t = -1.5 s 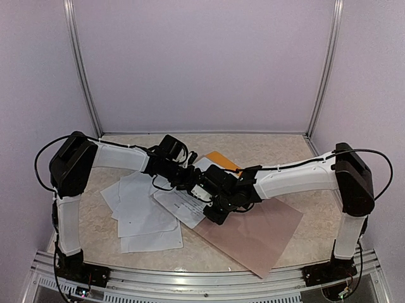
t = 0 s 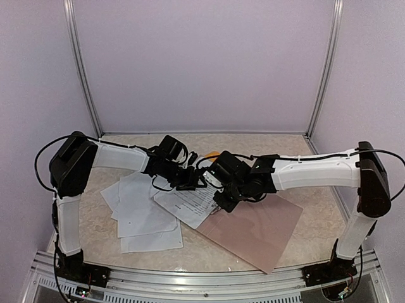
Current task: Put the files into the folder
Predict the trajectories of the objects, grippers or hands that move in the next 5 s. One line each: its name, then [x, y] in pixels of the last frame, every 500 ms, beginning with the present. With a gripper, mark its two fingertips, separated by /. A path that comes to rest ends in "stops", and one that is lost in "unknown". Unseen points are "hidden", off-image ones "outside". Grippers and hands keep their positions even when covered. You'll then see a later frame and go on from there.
robot's right gripper: [220, 199]/[224, 194] [212, 211]/[217, 204] [207, 217]/[212, 209] [210, 215]/[213, 210] [212, 210]/[214, 207] [217, 201]/[220, 198] [225, 196]/[228, 193] [231, 193]/[235, 190] [230, 182]/[239, 176] [230, 187]/[236, 184] [229, 189]/[233, 188]

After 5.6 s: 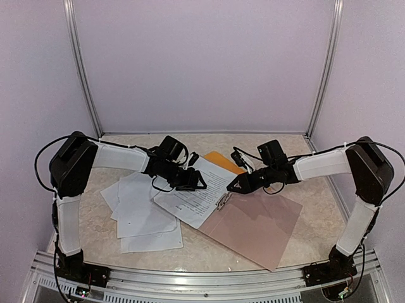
robot's left gripper: [195, 189]/[206, 188] [195, 189]/[206, 188] [196, 189]/[206, 188] [196, 189]/[207, 189] [204, 188]/[215, 192] [216, 199]/[227, 206] [215, 200]/[224, 207] [218, 202]/[225, 208] [219, 202]/[224, 206] [218, 202]/[223, 207] [216, 203]/[221, 206]

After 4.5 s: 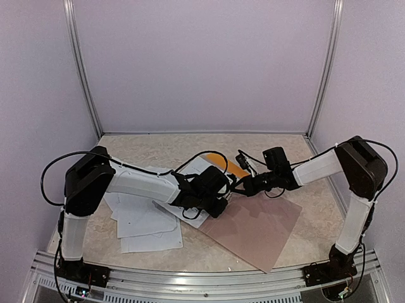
robot's left gripper: [217, 202]/[223, 207] [216, 203]/[221, 206] [215, 203]/[219, 206] [213, 203]/[217, 206] [213, 203]/[217, 206] [213, 202]/[217, 205] [213, 202]/[217, 205] [213, 202]/[217, 205] [213, 202]/[217, 205] [213, 201]/[217, 204] [210, 195]/[221, 202]
robot's right gripper: [231, 190]/[231, 190] [231, 191]/[231, 190] [230, 191]/[230, 191] [228, 192]/[228, 192] [228, 193]/[228, 193] [228, 194]/[228, 194] [229, 192]/[229, 192] [233, 192]/[233, 192] [236, 195]/[240, 195] [242, 185]/[250, 183] [248, 189]/[258, 186]

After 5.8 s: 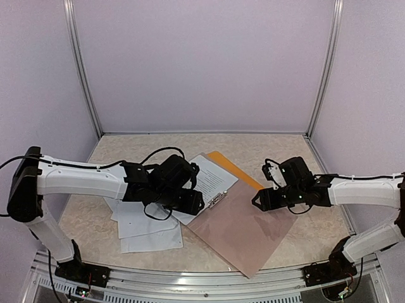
robot's left gripper: [189, 203]/[204, 206] [163, 219]/[179, 218] [116, 197]/[128, 189] [112, 196]/[122, 189] [115, 193]/[125, 186] [120, 190]/[125, 186] [121, 191]/[128, 186] [112, 204]/[123, 197] [119, 205]/[126, 200] [119, 200]/[120, 200] [116, 198]/[117, 198]
robot's right gripper: [252, 202]/[266, 199] [229, 211]/[244, 204] [176, 219]/[187, 207] [154, 223]/[163, 213] [157, 225]/[165, 216] stops

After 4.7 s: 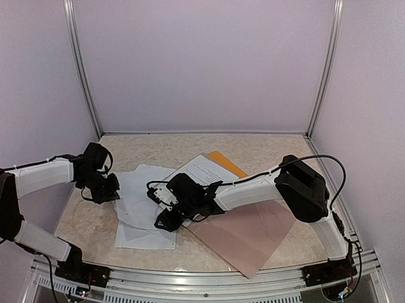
bundle of white papers: [144, 198] [139, 197] [122, 175] [159, 149] [172, 187] [175, 202] [177, 205] [178, 207] [178, 207] [179, 207] [181, 205]
robot's left gripper: [118, 197]/[118, 197] [112, 192]/[112, 192] [105, 162]/[105, 162] [144, 128]/[144, 128] [153, 173]/[153, 173] [153, 200]/[156, 200] [151, 200]/[155, 199] [148, 194]/[159, 192] [155, 181]/[164, 180] [158, 183]/[163, 182] [163, 180]/[163, 180]
robot's right gripper: [156, 226]/[164, 218] [159, 226]/[169, 214] [167, 203]/[180, 194] [197, 189]/[211, 183] [229, 174]/[246, 170] [230, 186]/[246, 182] [230, 189]/[245, 185] [229, 190]/[244, 186] [229, 193]/[244, 189] stops

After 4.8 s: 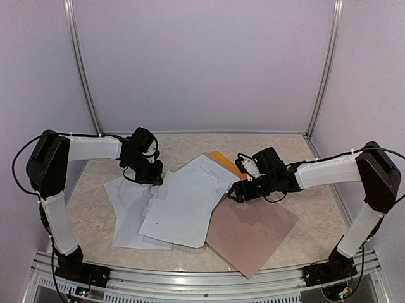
robot's left gripper: [162, 183]/[162, 183] [165, 171]/[165, 171] [172, 167]/[172, 167] [173, 167]/[173, 167] [174, 169]/[174, 169] [170, 172]/[172, 174] [165, 165]/[170, 168] [163, 164]/[170, 167] [163, 165]/[169, 168] [161, 167]/[168, 170] [158, 173]/[165, 176]
robot's right gripper: [228, 196]/[243, 192] [227, 196]/[242, 192] [228, 195]/[243, 191] [231, 194]/[246, 190] [223, 181]/[237, 178] [220, 183]/[233, 182] [219, 184]/[231, 184] [219, 182]/[232, 182] [218, 184]/[230, 184] [216, 182]/[222, 183] [218, 182]/[219, 182]

